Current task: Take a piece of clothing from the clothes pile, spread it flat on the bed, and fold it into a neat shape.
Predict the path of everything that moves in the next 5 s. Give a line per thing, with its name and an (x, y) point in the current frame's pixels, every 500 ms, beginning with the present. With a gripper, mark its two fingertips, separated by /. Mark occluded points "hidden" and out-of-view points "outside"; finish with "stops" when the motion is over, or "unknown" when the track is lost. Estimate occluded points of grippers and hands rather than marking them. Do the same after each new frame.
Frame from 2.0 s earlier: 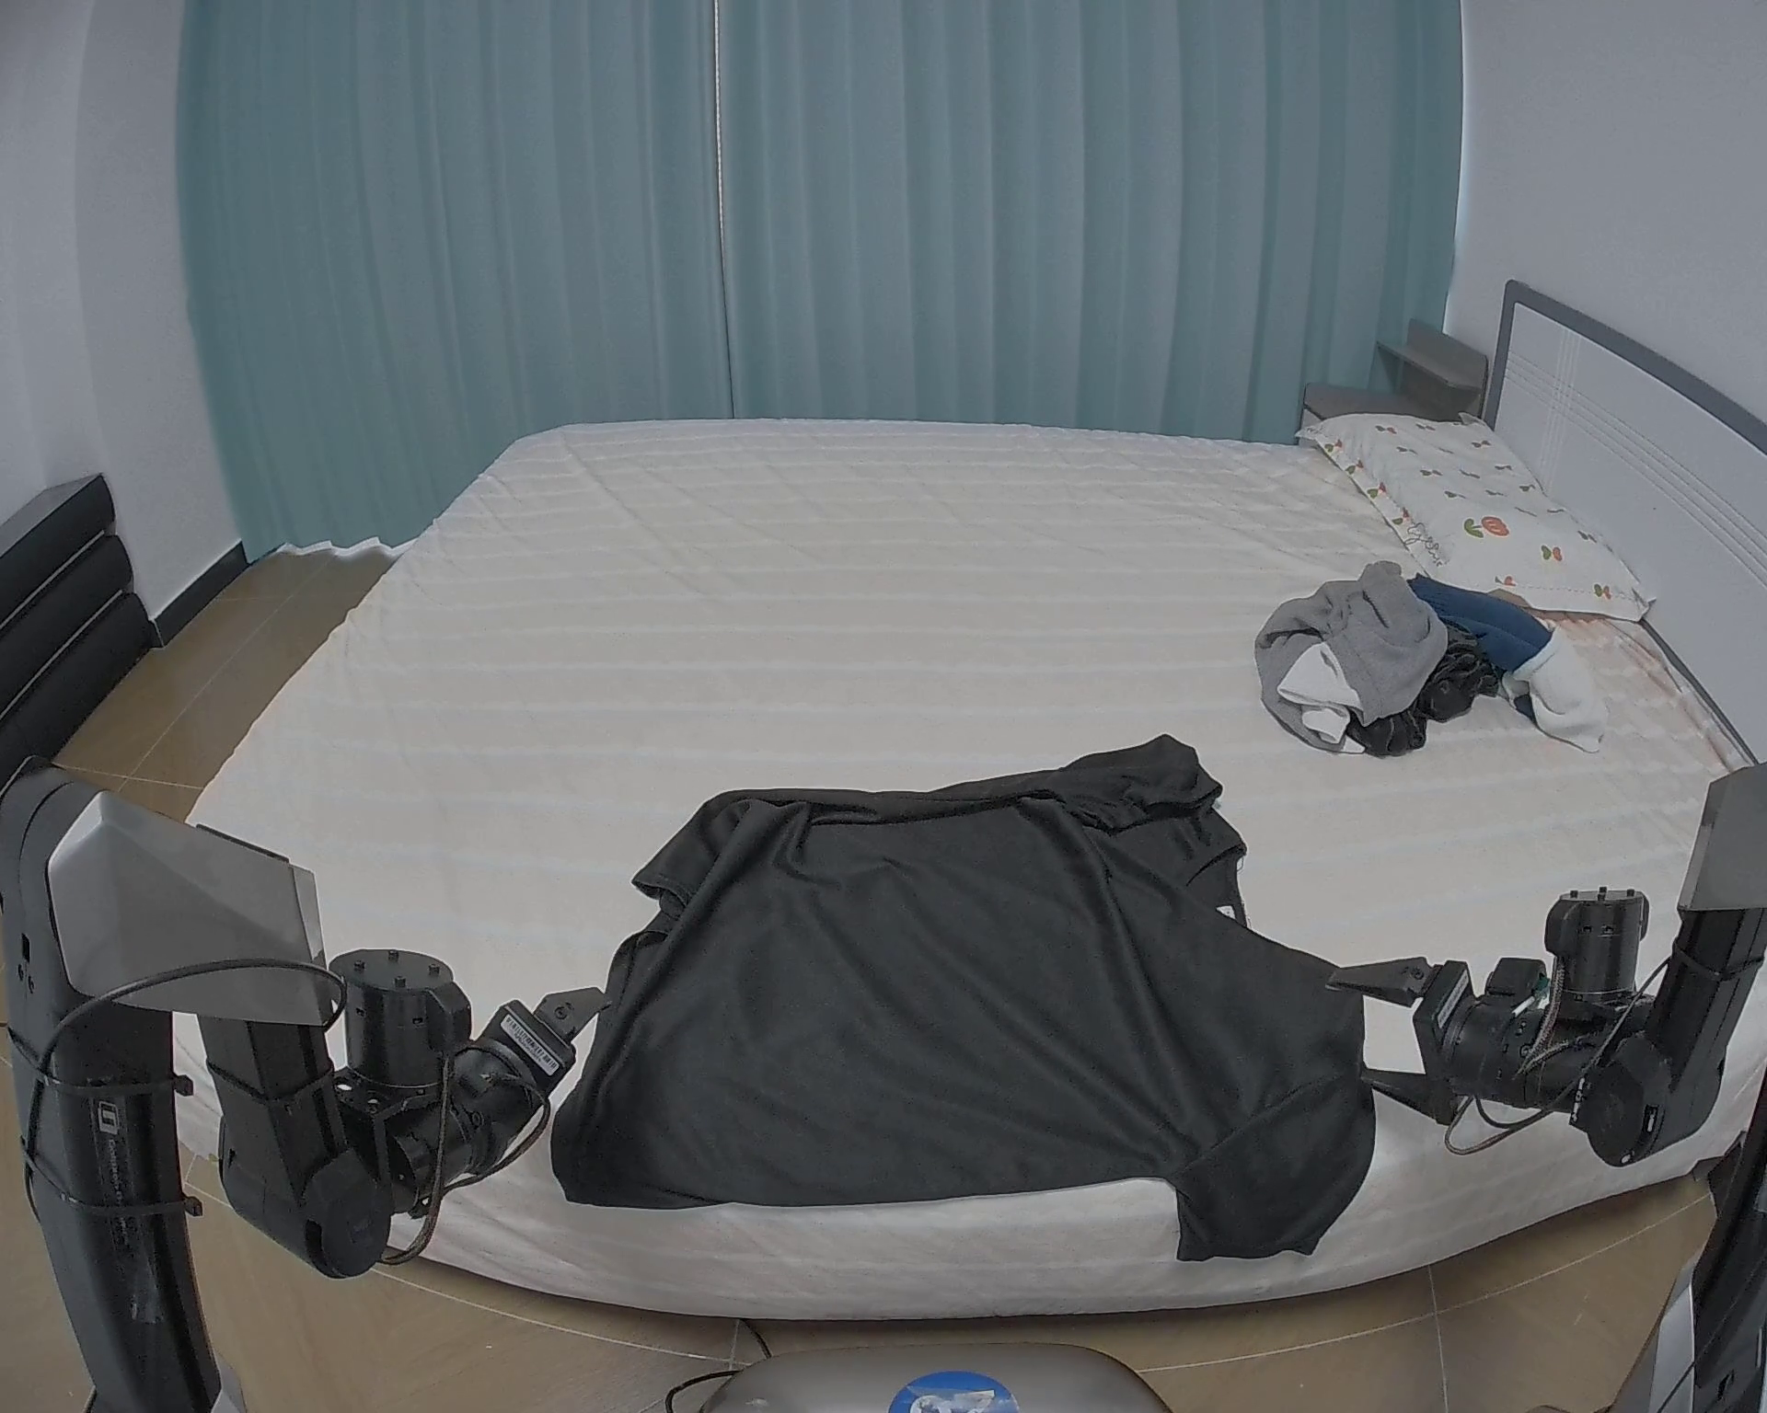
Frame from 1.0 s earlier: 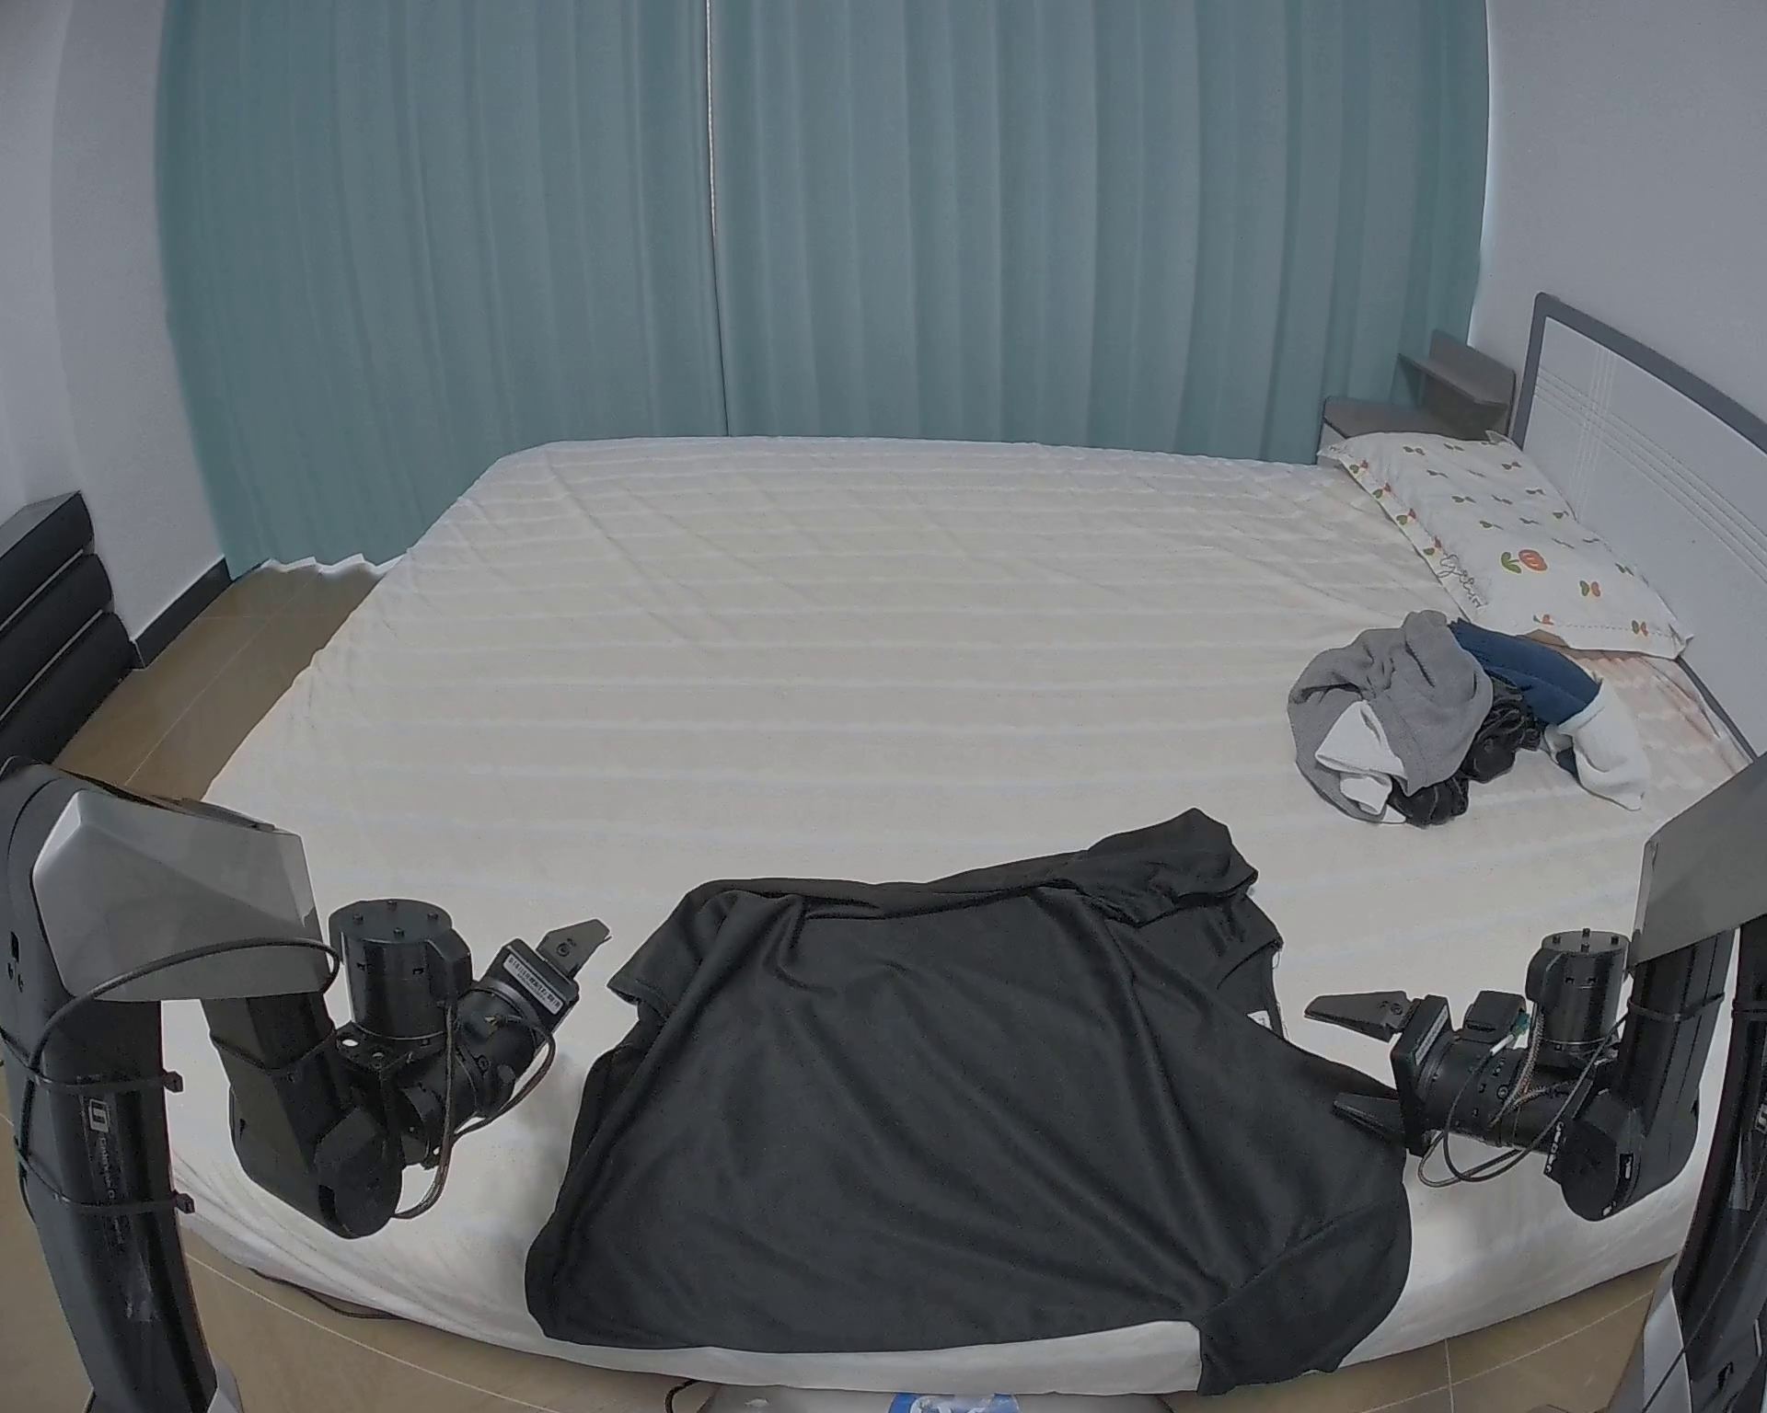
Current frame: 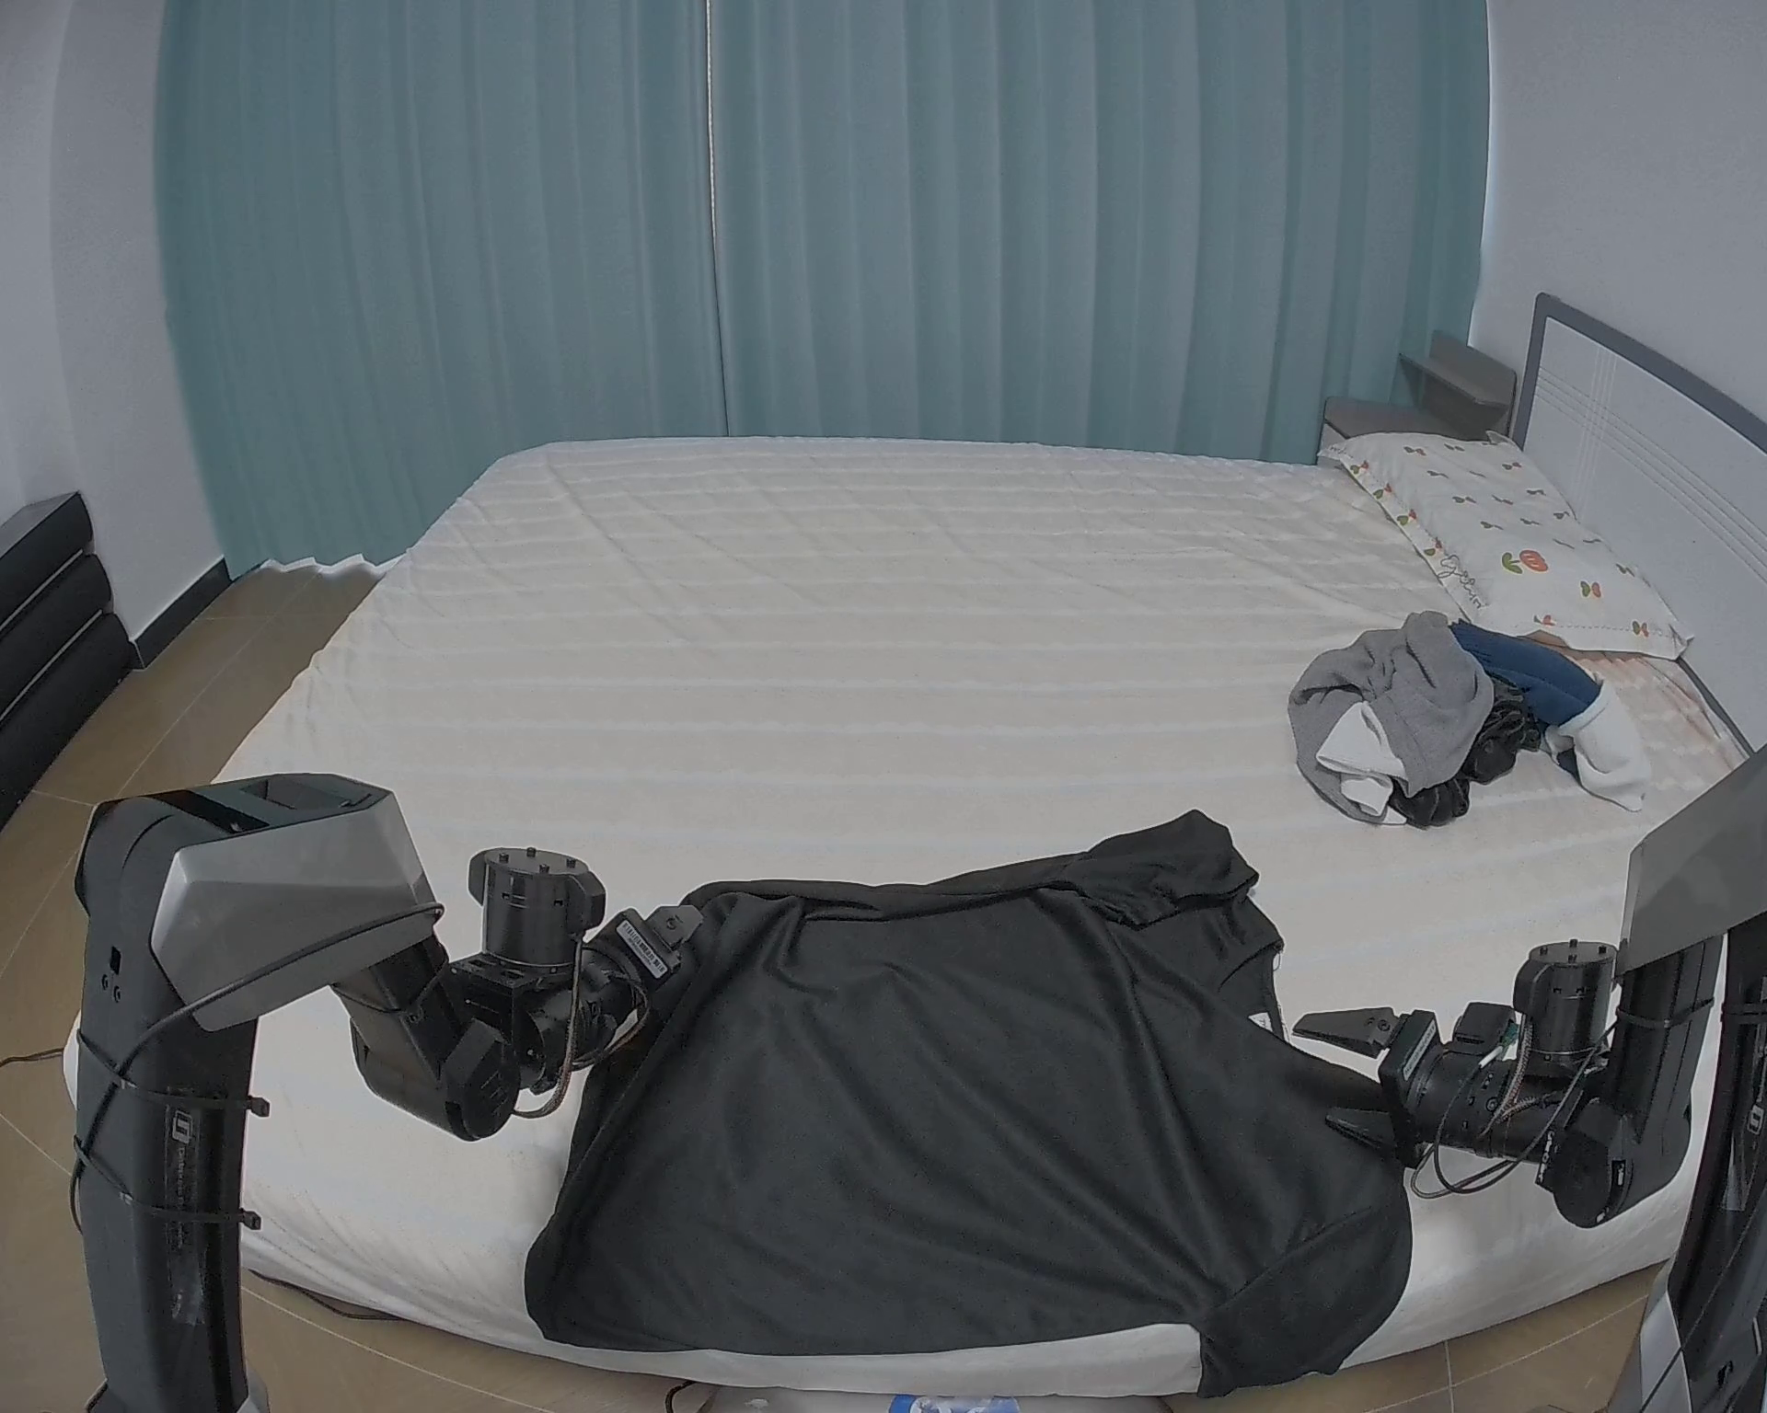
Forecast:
robot's left gripper: (611, 989)/(691, 914) (622, 993)/(684, 937) (620, 927)/(625, 922) (556, 824)/(559, 819) (555, 838)/(565, 822) (513, 897)/(563, 807) (523, 933)/(568, 838) (533, 947)/(580, 852) stops
robot's right gripper: (1304, 1015)/(1335, 1101) (1303, 1014)/(1334, 1099) (1303, 1016)/(1335, 1101) (1303, 1013)/(1334, 1099) (1303, 1014)/(1334, 1100) (1304, 1010)/(1335, 1095) (1281, 924)/(1327, 1011) (1247, 848)/(1303, 926) (1243, 889)/(1273, 930) (1290, 864)/(1293, 869) (1329, 820)/(1333, 824)

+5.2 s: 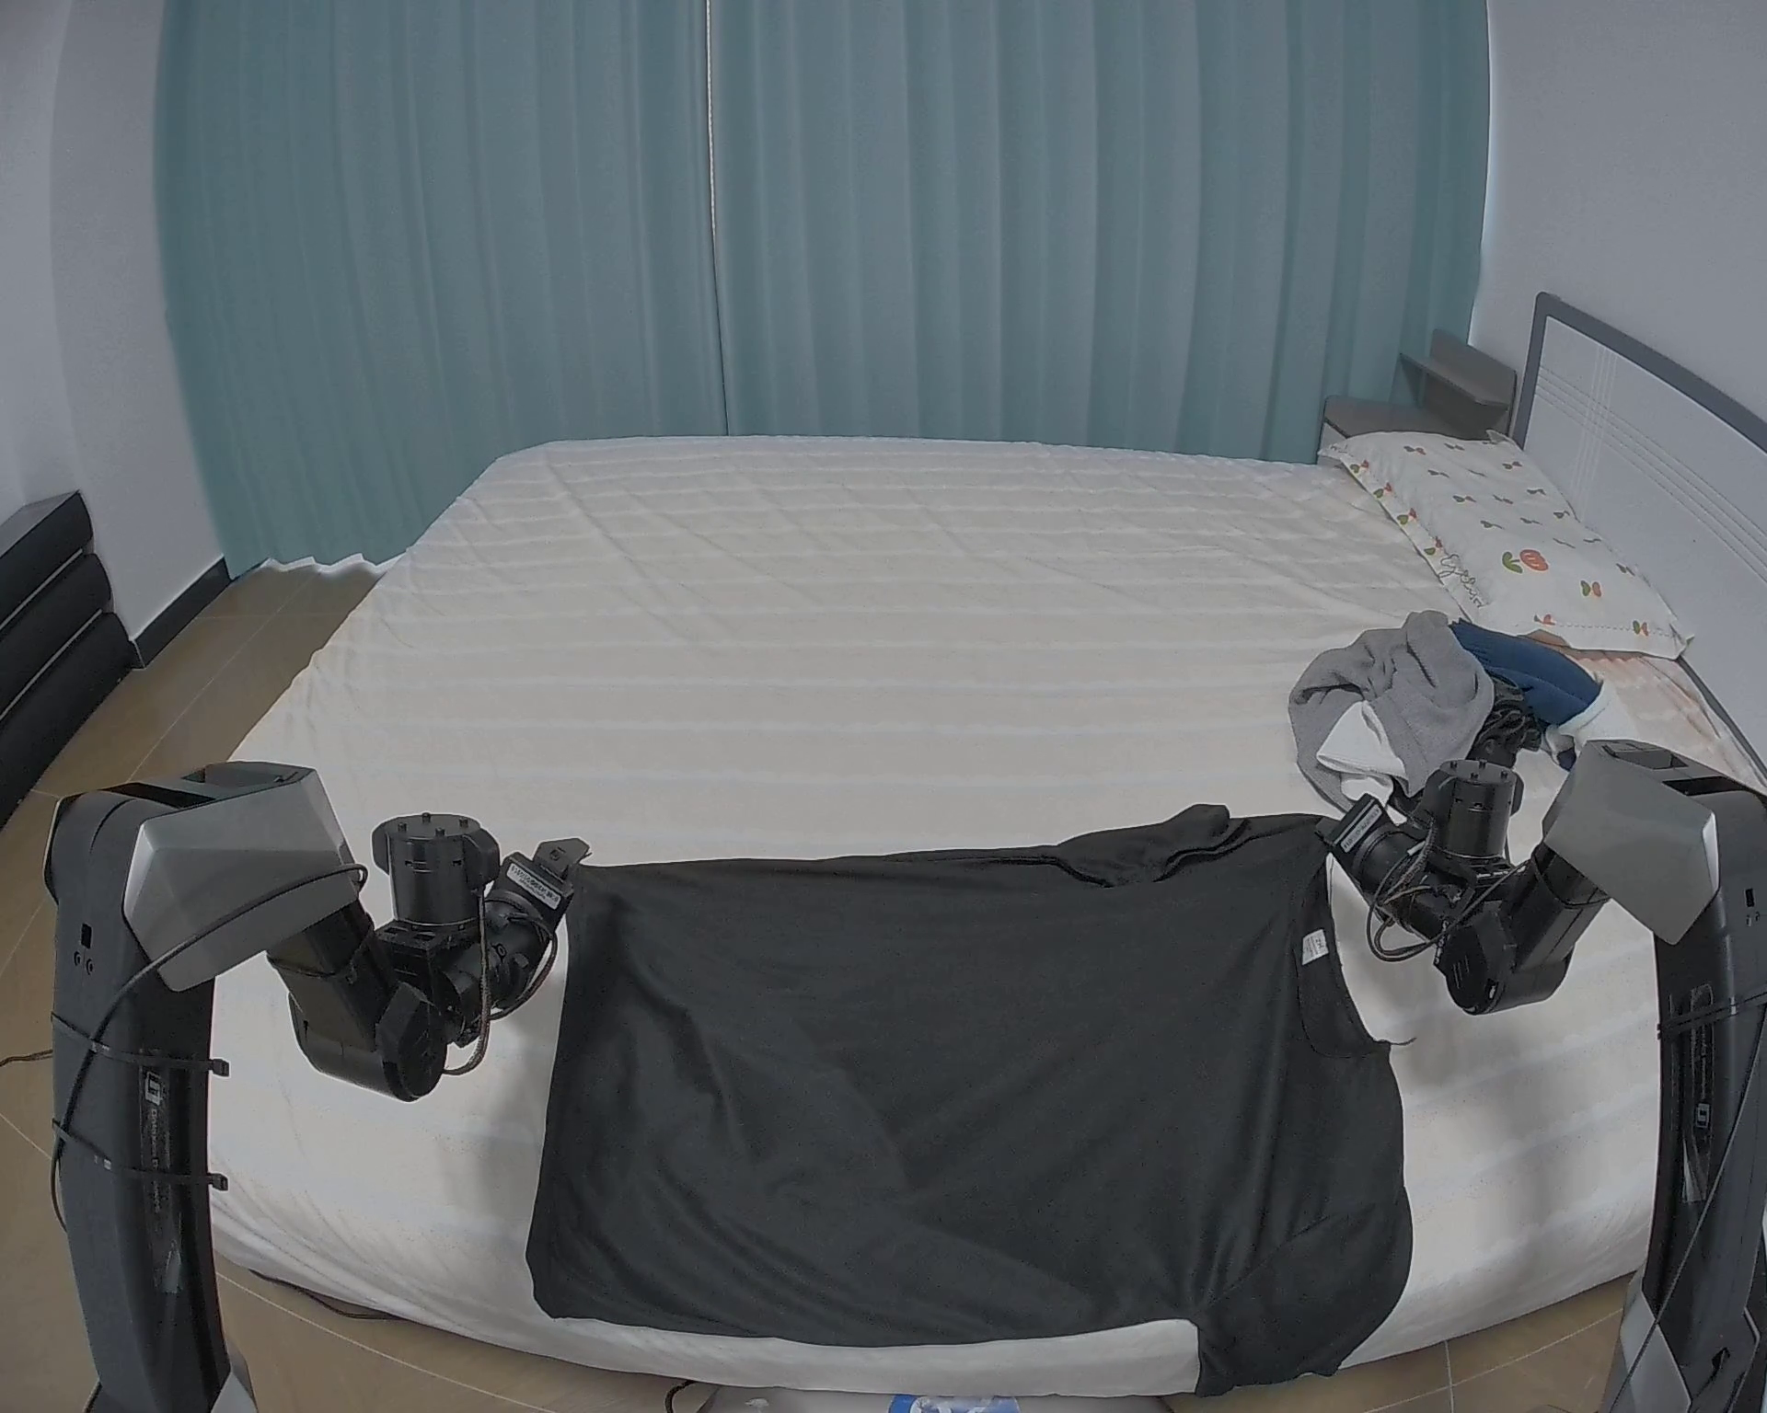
robot's right gripper: (1332, 816)/(1335, 821) (1313, 799)/(1361, 870) (1254, 805)/(1309, 884) (1142, 829)/(1207, 901) (1131, 820)/(1195, 892) (1103, 821)/(1172, 891) (1095, 770)/(1161, 839) (1106, 681)/(1170, 744) (1163, 719)/(1231, 779) (1223, 757)/(1289, 815) (1265, 790)/(1269, 793)

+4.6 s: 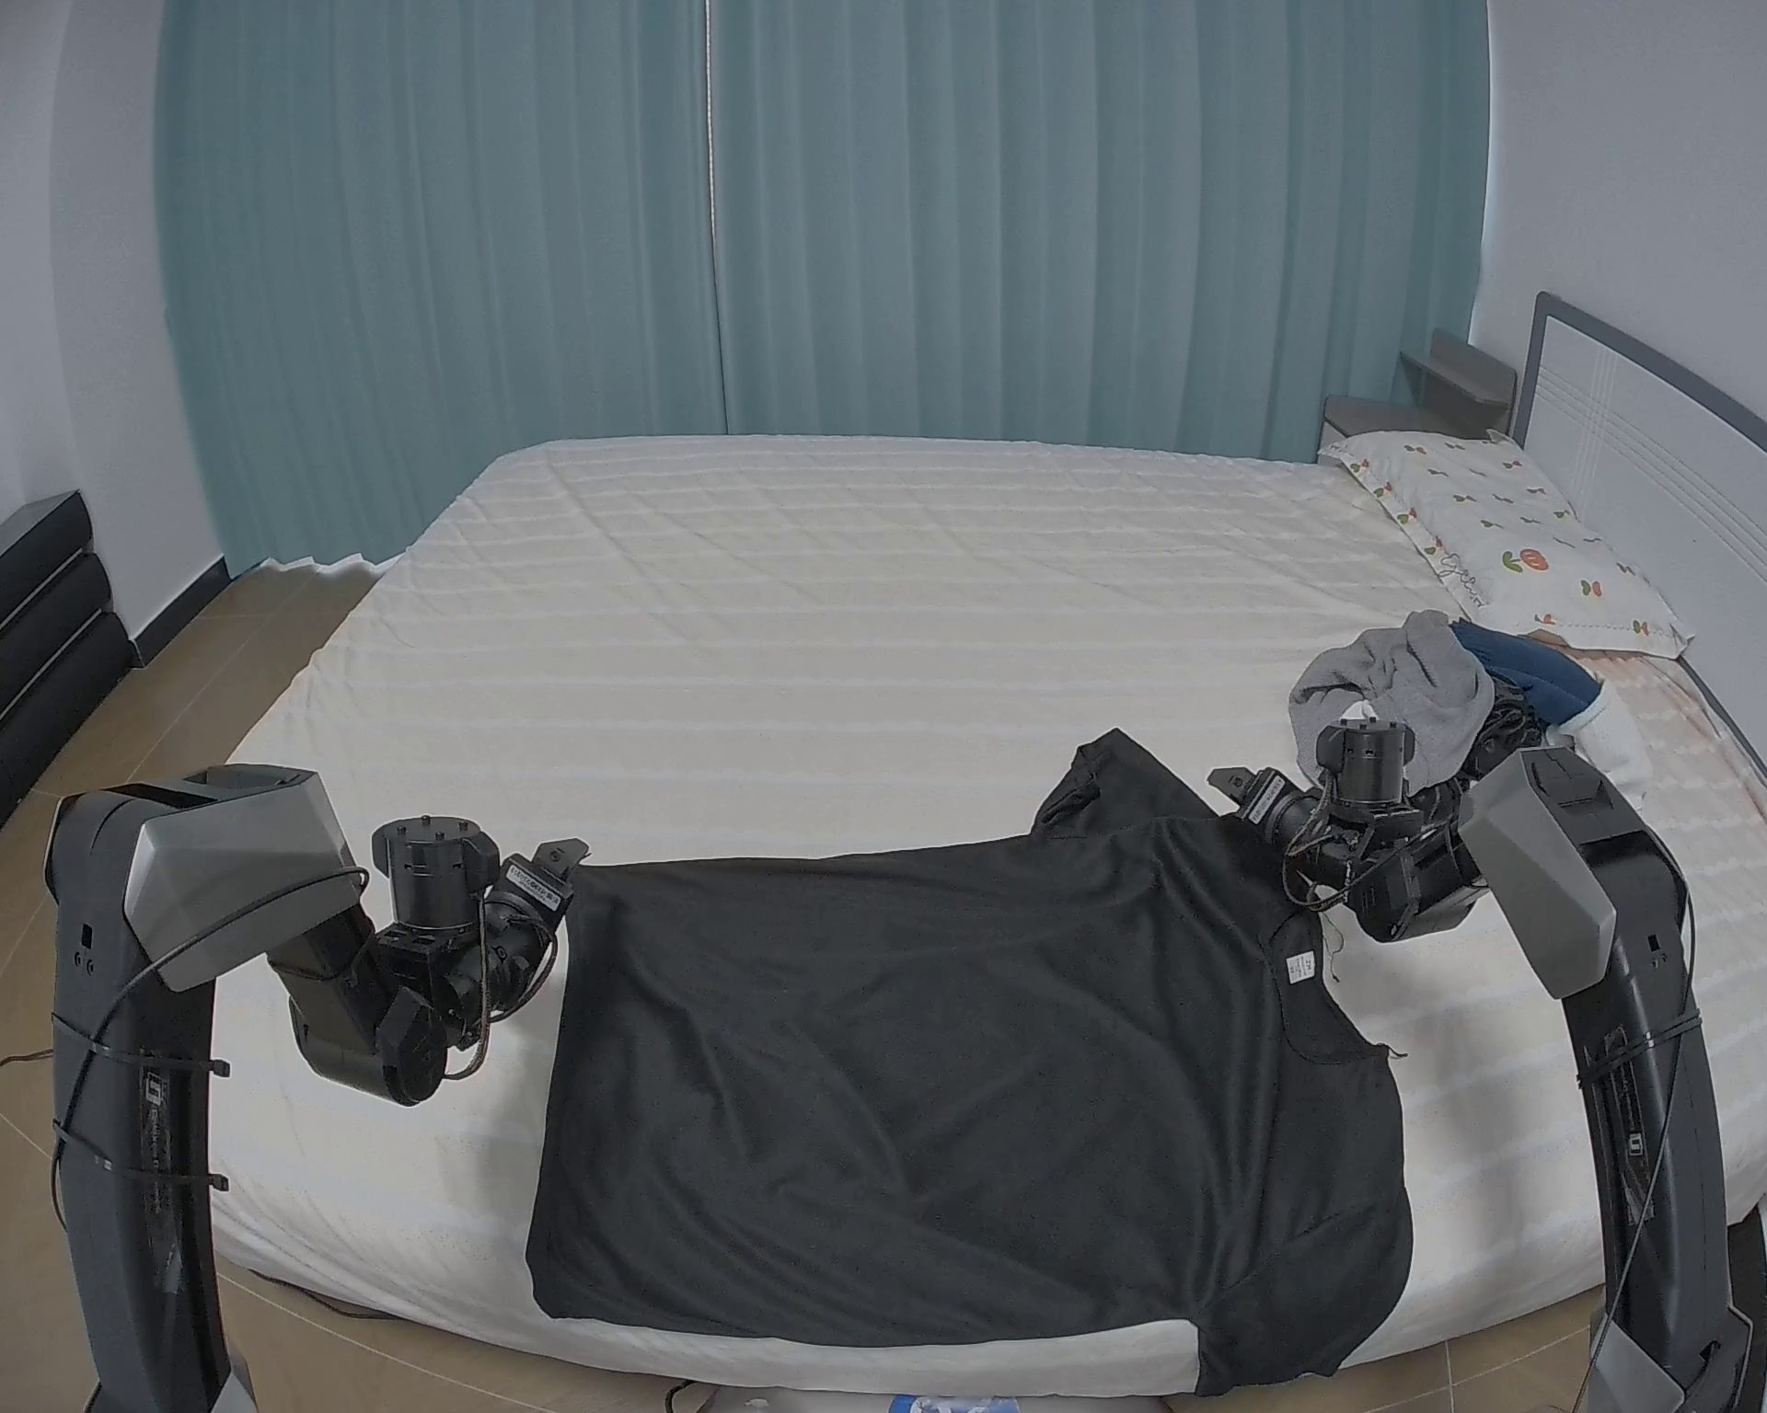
black T-shirt: (977, 1082) (977, 1079) (977, 1079) (977, 1079) (977, 1079) (978, 1066) (980, 1040) (980, 1044) (980, 1054) (980, 1047) (978, 1030)
robot's left gripper: (535, 943)/(583, 849) (535, 930)/(582, 836) (531, 890)/(589, 802) (582, 892)/(651, 817) (578, 895)/(651, 825) (613, 867)/(620, 860) (580, 784)/(584, 779) (585, 807)/(591, 800) (547, 863)/(615, 789) (507, 915)/(580, 835) (514, 1088)/(581, 996)
robot's right gripper: (1221, 767)/(1287, 823) (1278, 774)/(1281, 777) (1292, 795)/(1295, 798) (1288, 812)/(1292, 816) (1282, 810)/(1285, 813) (1283, 795)/(1287, 798) (1301, 741)/(1305, 744) (1289, 764)/(1298, 772) (1270, 760)/(1330, 817) (1307, 839)/(1366, 901) (1344, 1006)/(1397, 1070)

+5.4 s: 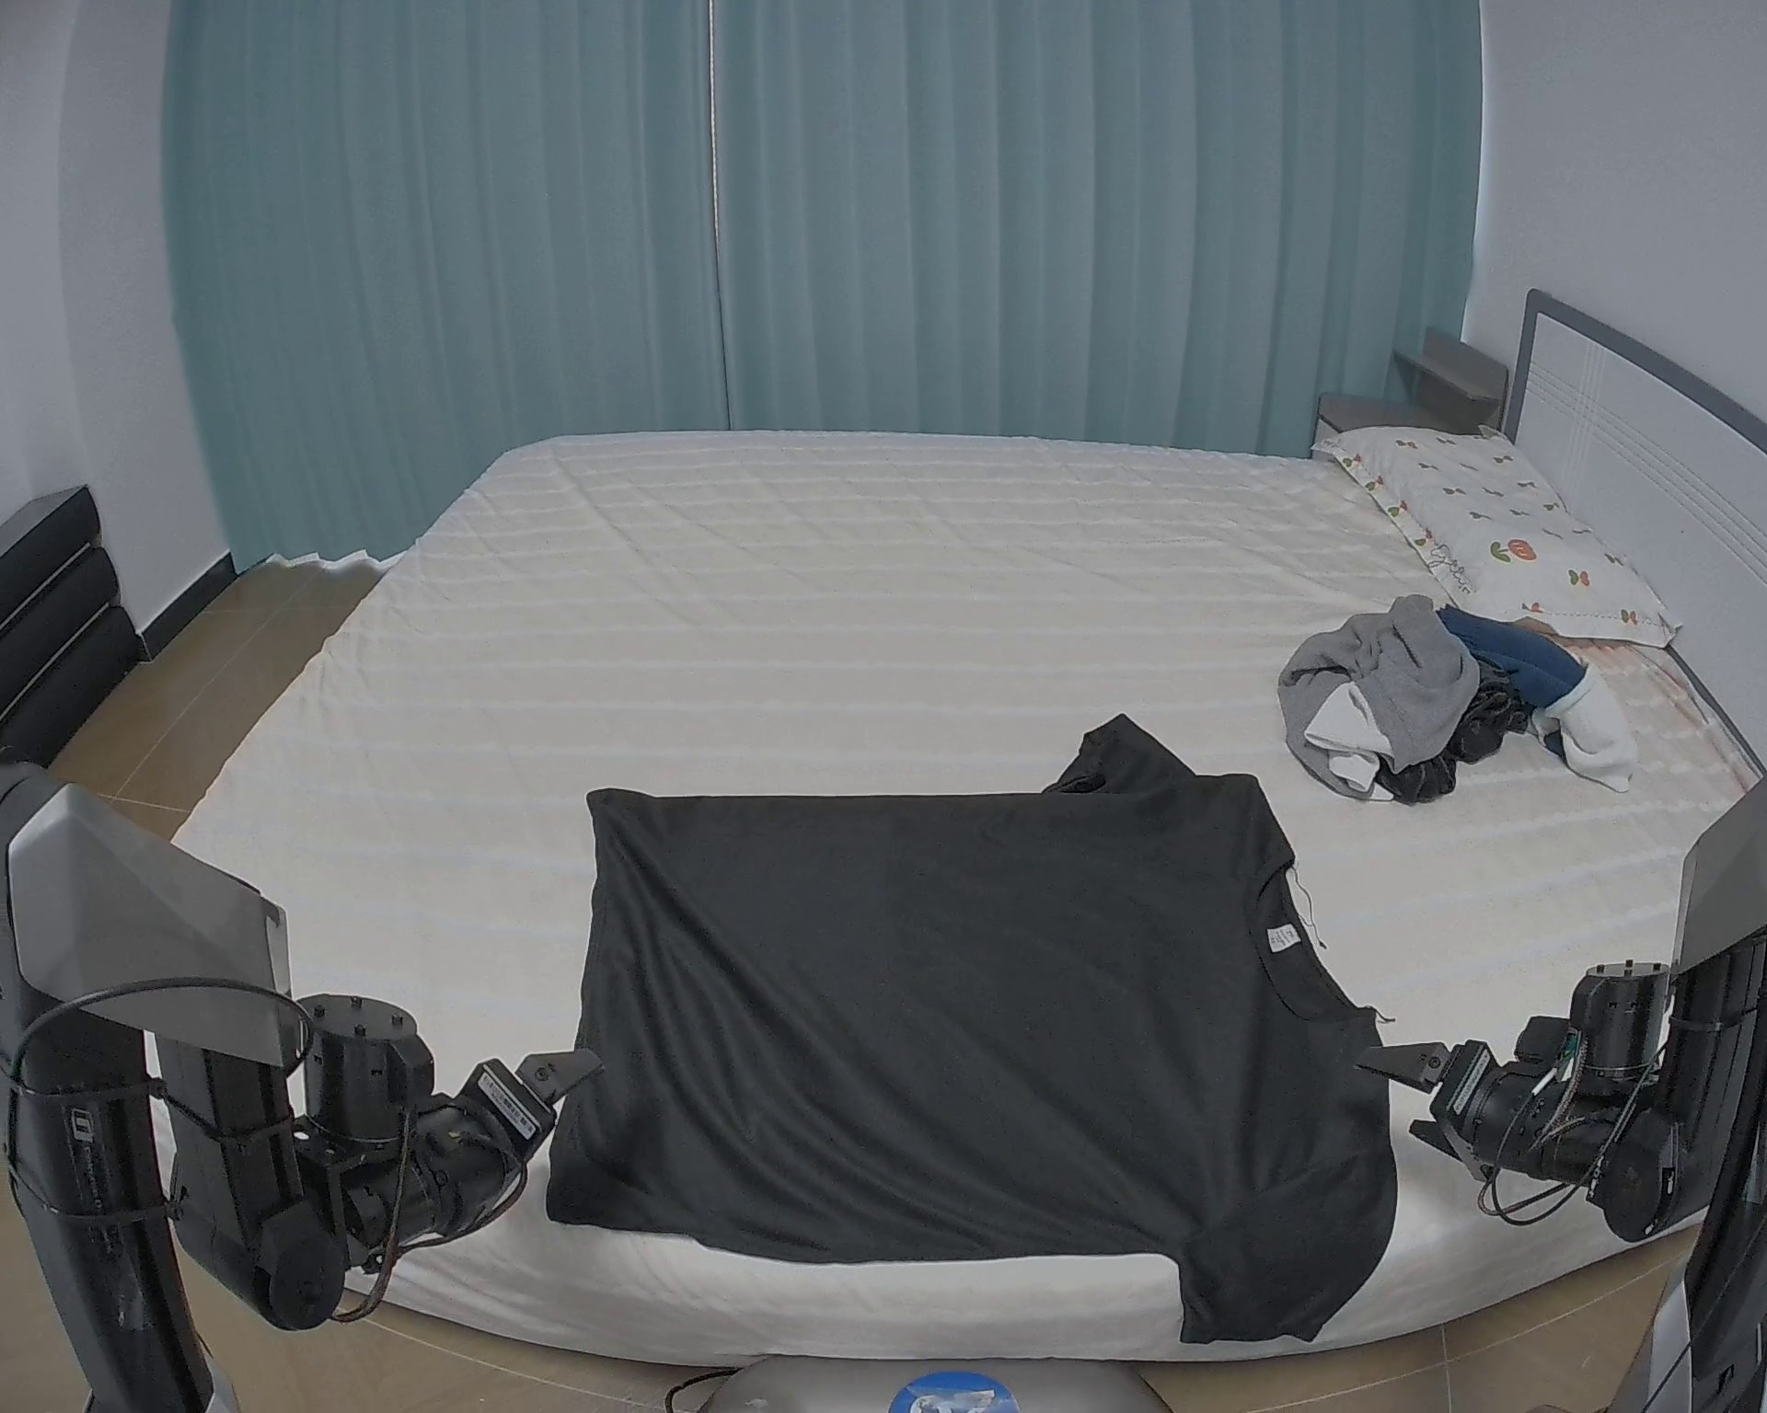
black T-shirt: (977, 1016) (975, 982) (975, 977) (972, 980) (967, 983) (958, 985) (958, 985) (959, 988) (960, 994) stops
robot's left gripper: (527, 1145)/(594, 1058) (542, 1195)/(631, 1132) (567, 1159)/(658, 1097) (569, 1160)/(639, 1113) (555, 1179)/(561, 1176) (530, 1182)/(535, 1178) (531, 1182)/(537, 1179) (530, 1184)/(536, 1181) (521, 1199)/(527, 1196) (510, 1219)/(517, 1217) (508, 1212)/(515, 1210)
robot's right gripper: (1370, 1048)/(1419, 1114) (1370, 1052)/(1418, 1119) (1365, 1052)/(1414, 1118) (1365, 1053)/(1414, 1118) (1364, 1077)/(1422, 1127) (1346, 1108)/(1407, 1153) (1321, 1110)/(1377, 1148) (1368, 1160)/(1372, 1162) (1383, 1183)/(1387, 1184) (1381, 1209)/(1386, 1210) (1394, 1187)/(1398, 1188)

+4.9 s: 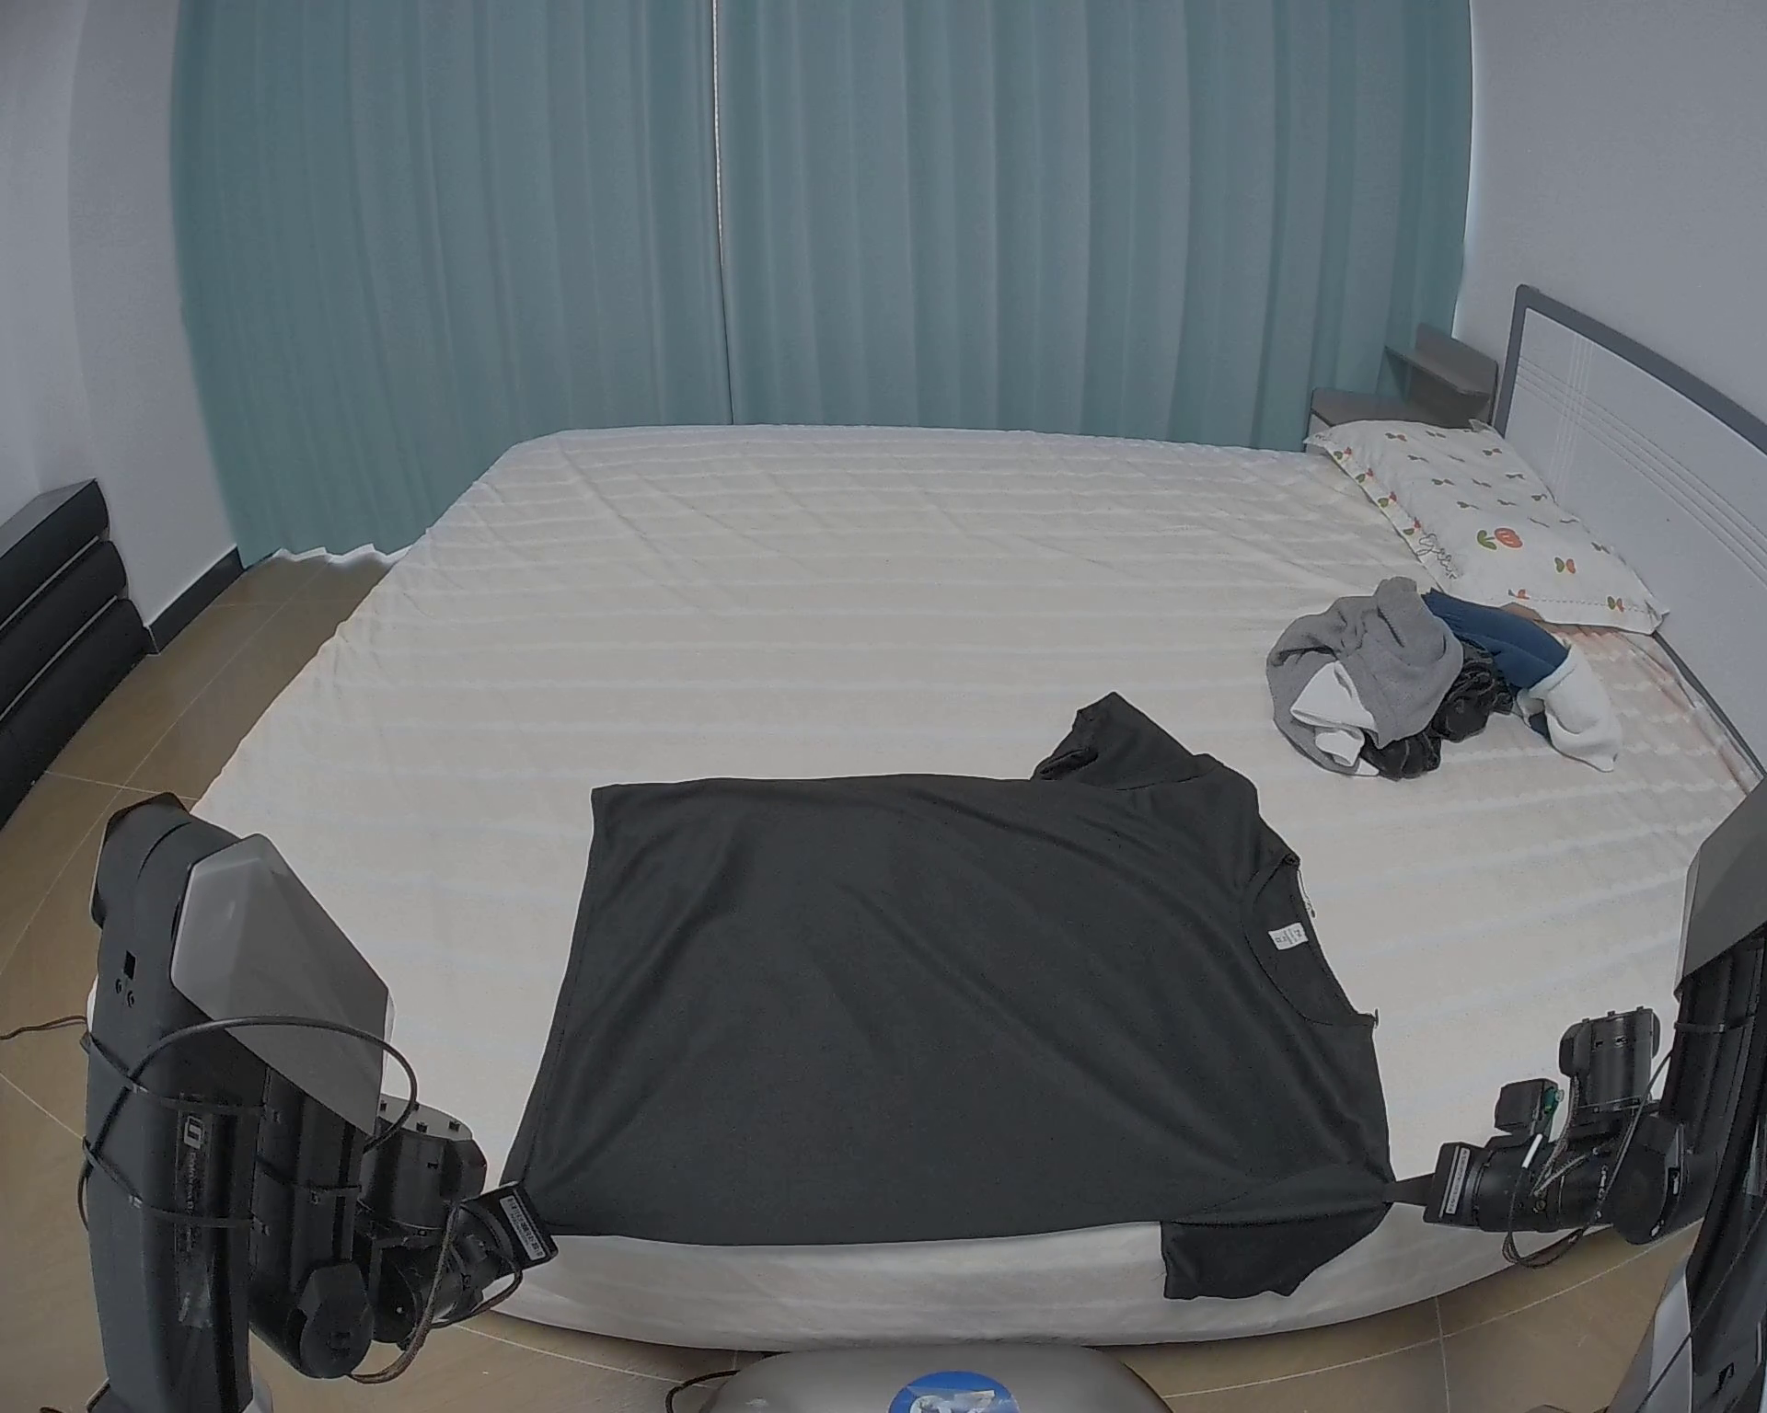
black T-shirt: (961, 1005) (961, 1013) (959, 1027) (956, 1050) (960, 1046) (964, 999) (962, 988) (961, 977) stops
robot's left gripper: (509, 1216)/(515, 1213) (500, 1197)/(506, 1195) (470, 1247)/(477, 1246) (458, 1265)/(465, 1265) (458, 1235)/(466, 1234) (456, 1121)/(462, 1119) (467, 1047)/(472, 1043) (458, 1022)/(463, 1017) (485, 997)/(489, 991) (519, 987)/(523, 981) (527, 991)/(531, 985)
robot's right gripper: (1392, 1184)/(1396, 1185) (1400, 1205)/(1404, 1205) (1410, 1209)/(1414, 1209) (1414, 1240)/(1419, 1239) (1428, 1209)/(1432, 1208) (1439, 1073)/(1443, 1073) (1419, 1018)/(1423, 1018) (1426, 1007)/(1430, 1008) (1410, 966)/(1414, 967) (1361, 957)/(1365, 959) (1325, 937)/(1333, 942)

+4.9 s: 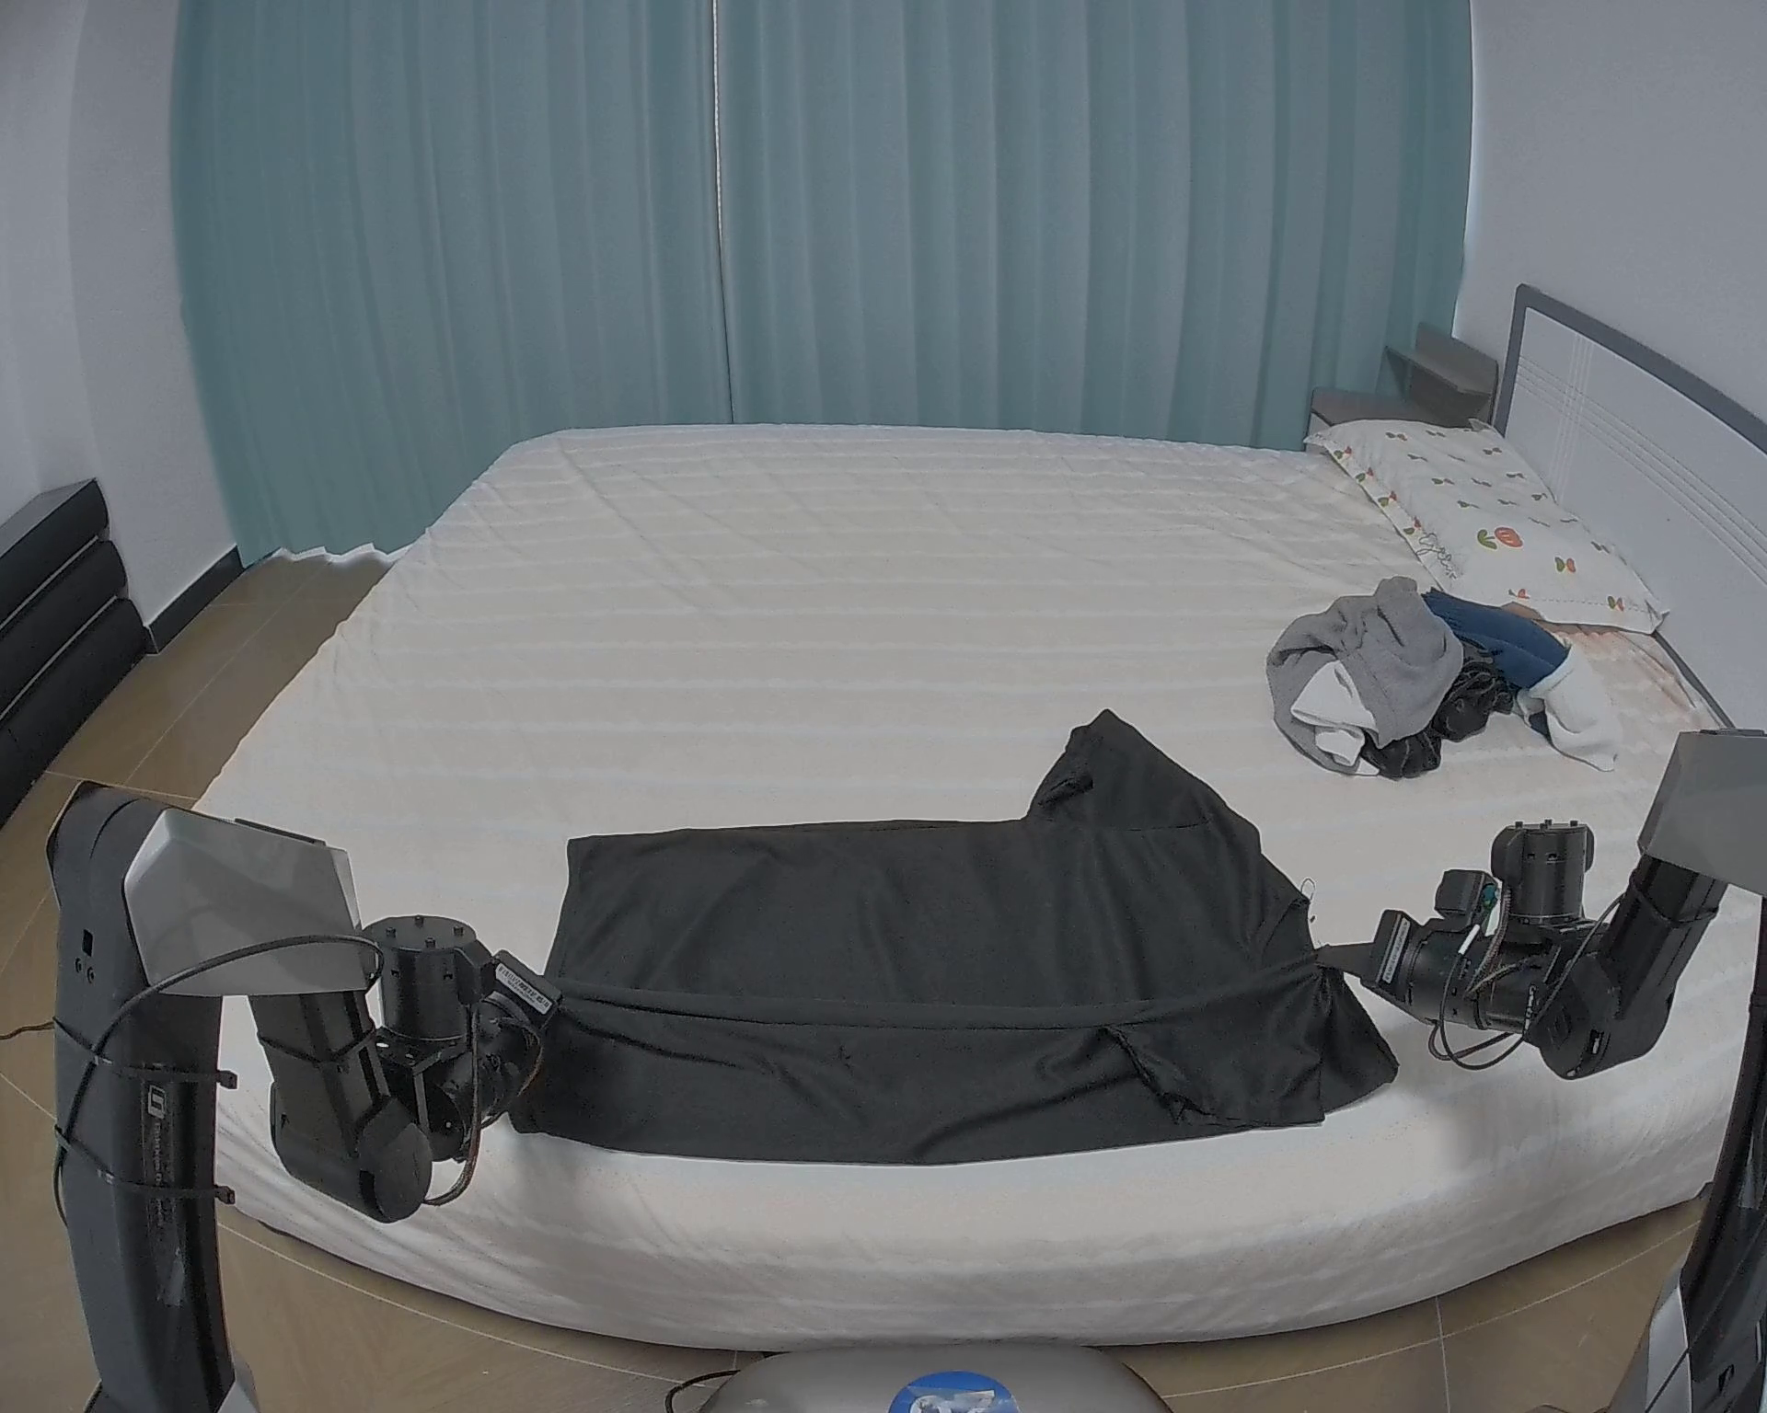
robot's left gripper: (526, 989)/(530, 984) (502, 1034)/(556, 942) (467, 1029)/(507, 928) (490, 1089)/(530, 987) stops
robot's right gripper: (1329, 944)/(1333, 947) (1308, 893)/(1358, 956) (1324, 888)/(1374, 963) (1285, 995)/(1330, 1090) (1277, 1019)/(1335, 1106) (1290, 991)/(1350, 1067) (1302, 1046)/(1319, 1066) (1334, 1053)/(1338, 1057) (1287, 1010)/(1341, 1078) (1283, 1023)/(1322, 1067) (1315, 1068)/(1318, 1071)

